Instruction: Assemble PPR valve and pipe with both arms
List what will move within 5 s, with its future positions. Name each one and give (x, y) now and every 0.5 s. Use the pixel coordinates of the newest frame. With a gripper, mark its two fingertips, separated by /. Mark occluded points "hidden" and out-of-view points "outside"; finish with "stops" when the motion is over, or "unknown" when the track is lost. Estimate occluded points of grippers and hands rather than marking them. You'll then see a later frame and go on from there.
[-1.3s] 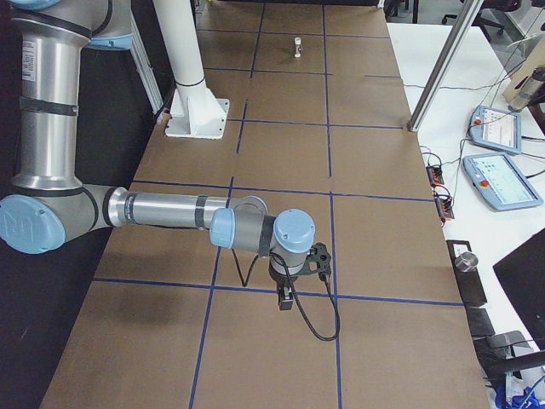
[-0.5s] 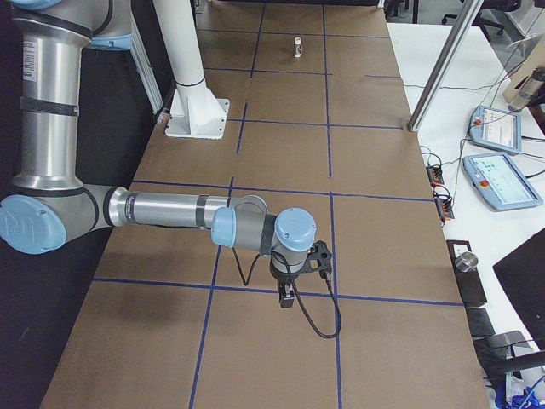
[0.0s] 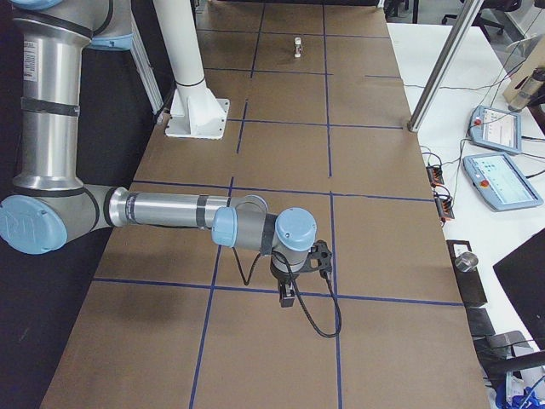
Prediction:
white and brass PPR valve: (298, 47) (298, 47) (298, 47) (298, 47) (299, 47) (299, 47) (299, 60) (300, 73) (299, 86) (296, 99) (292, 112)
robot's left gripper: outside/(308, 5) (311, 17)/(309, 24) (304, 33)/(302, 41) (298, 39)/(296, 47) (297, 42)/(296, 48) (298, 43)/(298, 46) (307, 43)/(306, 47) (304, 59)/(304, 62) (298, 82)/(299, 85) (293, 102)/(294, 107) (291, 107)/(292, 111)

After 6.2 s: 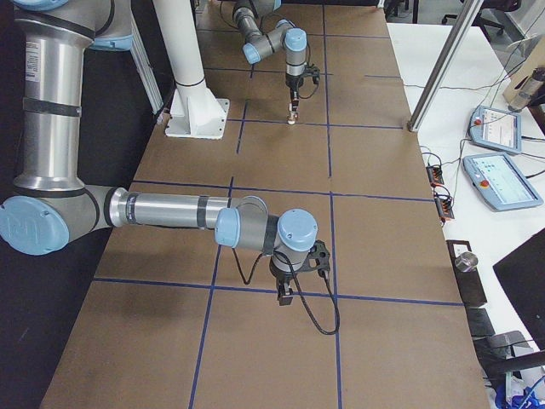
robot's left gripper: (291, 108)/(292, 113) (291, 108)/(292, 113) (291, 103)/(292, 113) (299, 83)/(298, 93) (316, 43)/(312, 53) (317, 5)/(313, 12) outside/(300, 3) stops
robot's right gripper: (277, 267)/(281, 297) (277, 267)/(281, 297) (277, 266)/(281, 296) (284, 260)/(290, 289) (290, 253)/(297, 282) (290, 251)/(298, 280) (291, 243)/(297, 270) (290, 225)/(294, 249) (287, 216)/(292, 238) (285, 219)/(290, 239) (288, 224)/(290, 230)

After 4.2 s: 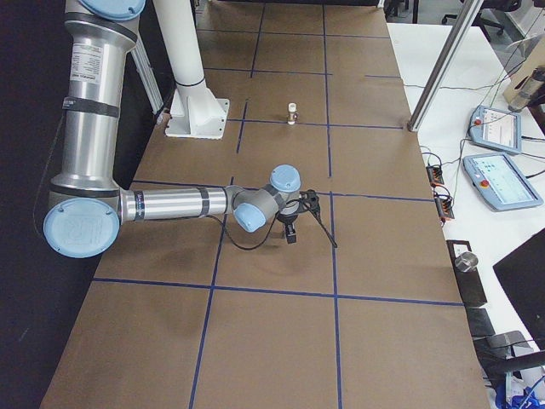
small metal pipe fitting: (286, 233) (287, 231) (290, 218) (296, 182) (302, 146) (297, 97) (297, 95) (296, 96) (294, 98) stops
robot's right gripper: (285, 218)/(290, 240) (286, 222)/(290, 236) (290, 218)/(292, 225) (302, 185)/(304, 191) (303, 130)/(304, 135) (299, 92)/(298, 97) (300, 86)/(301, 90) (293, 92)/(295, 96) stops

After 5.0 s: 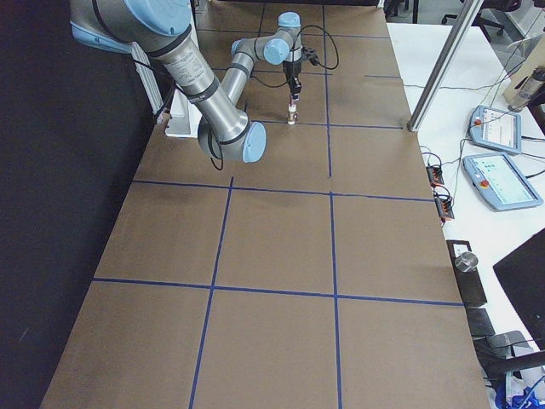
robot's right gripper: (293, 95)/(295, 99) (293, 96)/(295, 99) (292, 97)/(294, 100) (291, 98)/(293, 102) (291, 99)/(294, 102) (291, 99)/(294, 103) (291, 92)/(297, 102) (306, 89)/(312, 103) (332, 119)/(340, 135) (342, 171)/(355, 190) (311, 232)/(322, 259)

